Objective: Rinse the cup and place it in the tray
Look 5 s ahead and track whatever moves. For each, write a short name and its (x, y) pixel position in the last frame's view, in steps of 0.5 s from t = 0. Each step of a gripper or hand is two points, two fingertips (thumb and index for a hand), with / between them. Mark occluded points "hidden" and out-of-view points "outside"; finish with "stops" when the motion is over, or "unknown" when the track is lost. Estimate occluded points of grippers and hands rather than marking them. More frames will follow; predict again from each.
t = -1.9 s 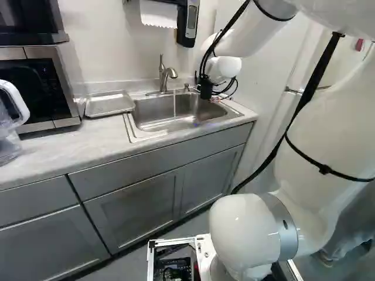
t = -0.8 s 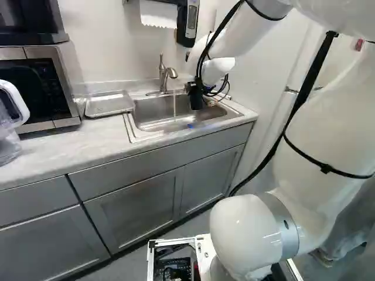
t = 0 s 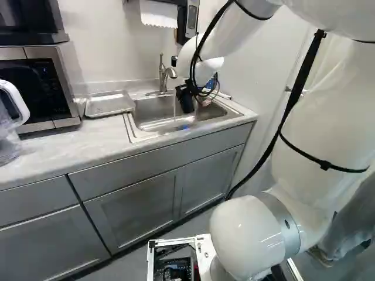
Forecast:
dark blue cup: (185, 98) (178, 100) stops
robot gripper: (176, 91)/(193, 88) (168, 92)/(185, 88) stops

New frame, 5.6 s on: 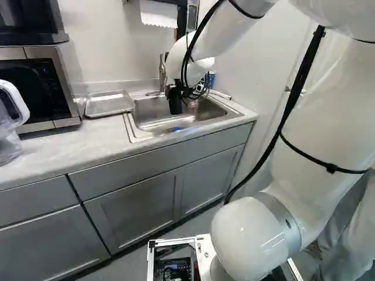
dark blue cup: (175, 100) (175, 100) (172, 100) (164, 98) (157, 93) (150, 89) (146, 85) (145, 80) (143, 76) stops
robot gripper: (166, 91)/(183, 90) (166, 91)/(183, 90) (163, 92)/(180, 90) (155, 90)/(173, 89) (147, 86)/(166, 85) (140, 82)/(159, 81) (136, 78)/(156, 76) (135, 73)/(154, 72) (133, 69)/(153, 67) (133, 65)/(153, 66) (134, 63)/(153, 69)

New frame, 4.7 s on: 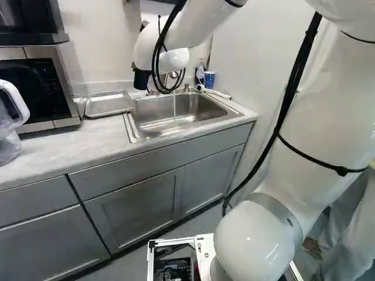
robot gripper: (133, 64)/(153, 67) (135, 62)/(154, 70) (138, 60)/(152, 74) (142, 60)/(151, 77) (144, 61)/(149, 80) (147, 62)/(146, 81) (148, 62)/(146, 82) (148, 63)/(145, 82) (148, 63)/(145, 82) (147, 62)/(147, 81) (144, 61)/(149, 80)

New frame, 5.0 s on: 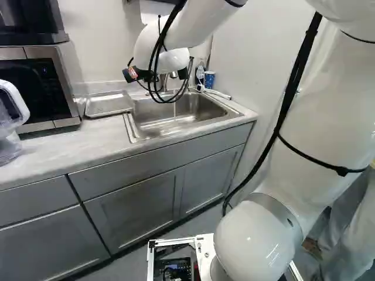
dark blue cup: (139, 73) (139, 73) (141, 73) (142, 74) (142, 74) (142, 74) (137, 73) (127, 71) (116, 71) (110, 75) (111, 81)
robot gripper: (144, 61)/(149, 80) (141, 60)/(151, 77) (138, 61)/(153, 74) (134, 63)/(153, 70) (133, 65)/(153, 67) (132, 67)/(152, 65) (127, 67)/(147, 65) (117, 65)/(137, 64) (106, 66)/(125, 64) (100, 70)/(120, 68) (101, 77)/(121, 75)

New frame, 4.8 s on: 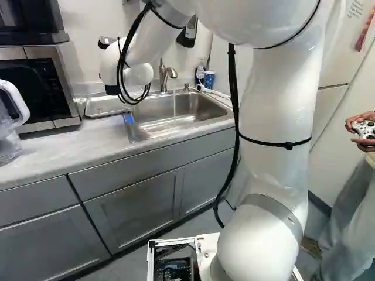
dark blue cup: (110, 78) (111, 85) (112, 90) stops
white game controller: (364, 129) (364, 129) (364, 128) (365, 121) (370, 104) (372, 95) (373, 91) hidden hidden hidden hidden
robot gripper: (100, 74)/(120, 72) (101, 82)/(121, 79) (98, 87)/(125, 84) (95, 86)/(130, 82) (94, 79)/(132, 76) (95, 72)/(133, 68) (101, 64)/(140, 61) (110, 58)/(149, 55) (119, 53)/(159, 50) (128, 49)/(167, 46) (133, 48)/(171, 45)
human hand on the left: (359, 120)/(350, 129) (359, 120)/(350, 129) (359, 118)/(349, 127) (362, 113)/(350, 122) (368, 95)/(359, 105) (371, 87)/(362, 96) (372, 83)/(365, 92) outside outside outside outside
human hand on the right: (372, 135)/(351, 140) (372, 135)/(351, 140) (372, 133)/(351, 138) (373, 126)/(354, 131) (374, 108)/(363, 111) (374, 100)/(364, 105) (374, 97)/(365, 103) outside outside outside outside

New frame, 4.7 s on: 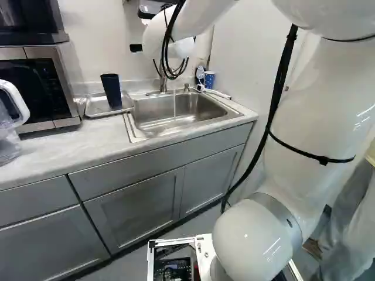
robot gripper: (131, 47)/(169, 45) (134, 48)/(171, 45) (138, 48)/(174, 46) (138, 48)/(173, 46) (137, 48)/(172, 46) (135, 48)/(171, 46) (135, 48)/(171, 46) (135, 52)/(171, 47) (135, 55)/(171, 49) (133, 56)/(169, 50) (129, 57)/(165, 50)

